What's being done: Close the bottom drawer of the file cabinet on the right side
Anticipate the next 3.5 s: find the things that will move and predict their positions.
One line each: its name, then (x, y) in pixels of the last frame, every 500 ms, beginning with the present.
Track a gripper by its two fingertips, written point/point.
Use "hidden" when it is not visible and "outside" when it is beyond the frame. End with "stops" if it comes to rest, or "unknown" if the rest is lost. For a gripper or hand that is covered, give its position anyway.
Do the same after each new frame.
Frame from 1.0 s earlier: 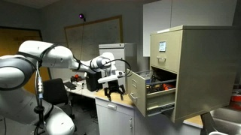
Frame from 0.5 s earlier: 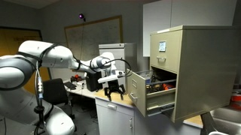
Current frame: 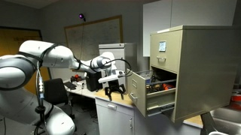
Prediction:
beige metal file drawer: (151, 91) (151, 91) (151, 91) (151, 91) (152, 91) (159, 89) (165, 88) (169, 87)
gripper: (123, 99)/(112, 101) (122, 95)/(115, 97) (120, 95)/(120, 96) (123, 89)/(123, 89) (131, 82)/(131, 82) (139, 76)/(139, 76) (148, 74)/(148, 74) (156, 73)/(156, 74)

